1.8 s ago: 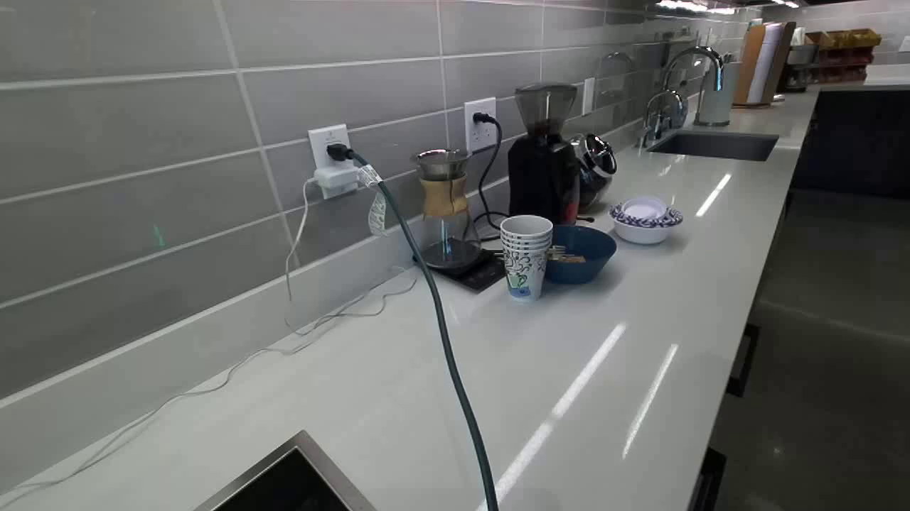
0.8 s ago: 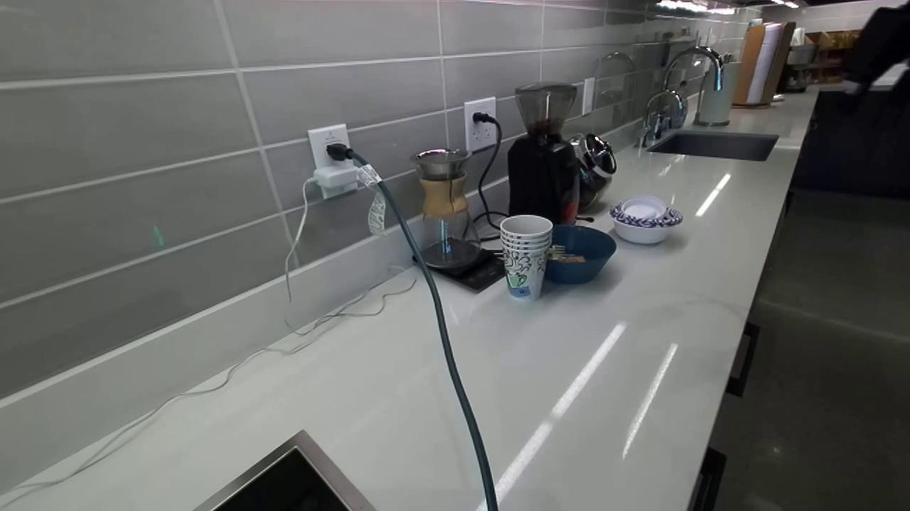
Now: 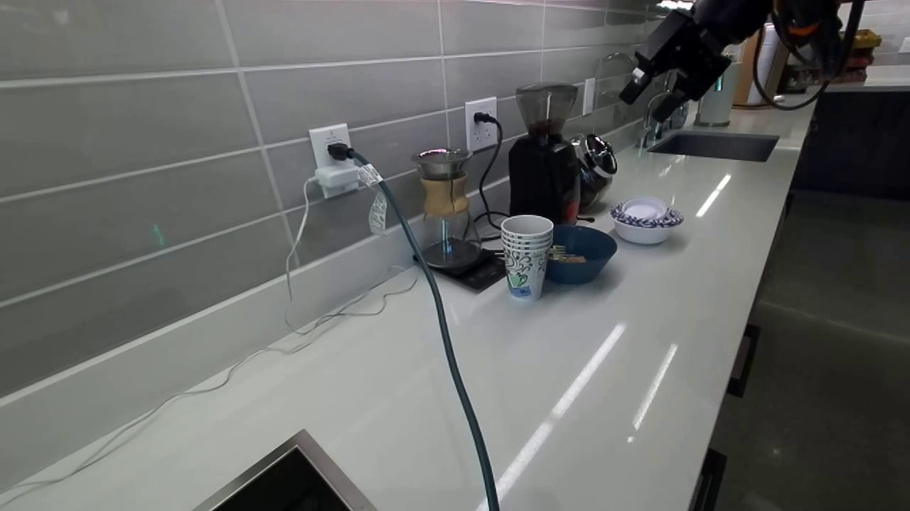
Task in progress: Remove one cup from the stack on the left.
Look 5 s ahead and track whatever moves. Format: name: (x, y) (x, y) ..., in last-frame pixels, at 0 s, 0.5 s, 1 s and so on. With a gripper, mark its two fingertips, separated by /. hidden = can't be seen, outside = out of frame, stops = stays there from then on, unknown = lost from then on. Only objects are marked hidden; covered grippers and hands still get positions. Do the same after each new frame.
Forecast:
gripper: (657, 119)/(627, 103) (654, 115)/(626, 97) (632, 142)/(603, 117) (617, 174)/(586, 144) (592, 193)/(561, 161) (582, 210)/(549, 178) (566, 220)/(542, 201) (555, 225)/(532, 208) (551, 224)/(534, 213) (550, 227)/(538, 219) (544, 225)/(542, 224)

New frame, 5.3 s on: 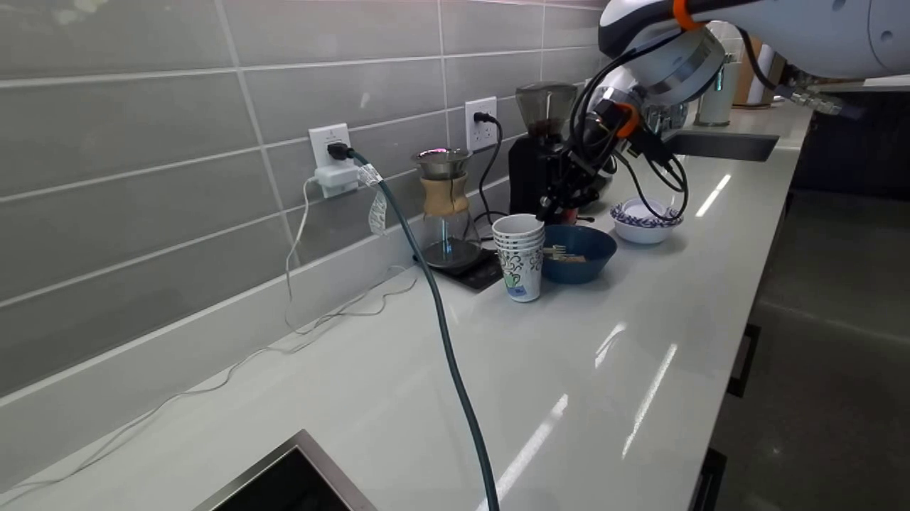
patterned paper cup: (519, 251) (508, 220) (498, 212) (500, 218) (502, 224) (503, 230) (503, 223) (494, 194) (490, 173) (495, 181) (503, 206)
stack of patterned paper cups: (520, 263) (510, 231) (496, 223) (497, 243) (497, 263) (497, 283) (492, 295) stops
gripper: (543, 224)/(542, 223) (535, 194)/(534, 193) (526, 188)/(526, 187) (527, 190)/(526, 189) (532, 202)/(531, 201) (534, 203)/(533, 202) (537, 198)/(536, 196) (529, 162)/(528, 160) (524, 145)/(523, 144) (529, 153)/(527, 151) (532, 163)/(530, 162)

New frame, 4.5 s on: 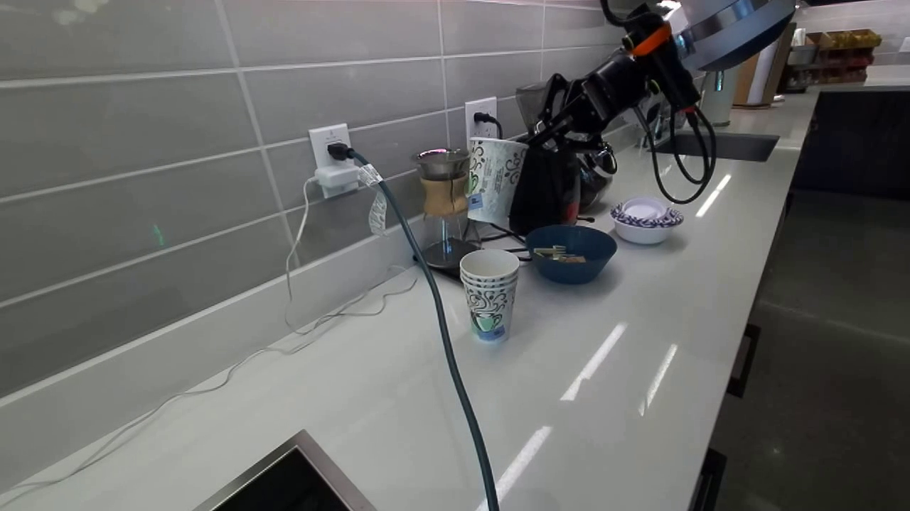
patterned paper cup: (495, 179) (502, 205) (510, 228) (515, 231) (516, 225) (520, 216) (539, 228) (560, 261) (569, 286) (572, 292) (574, 294)
gripper: (528, 153)/(527, 152) (531, 161)/(530, 160) (542, 197)/(540, 196) (547, 198)/(545, 196) (547, 194)/(546, 192) (546, 178)/(544, 177) (565, 192)/(564, 191) (586, 231)/(585, 230) (592, 263)/(591, 262) (595, 274)/(572, 253) (635, 251)/(581, 214)

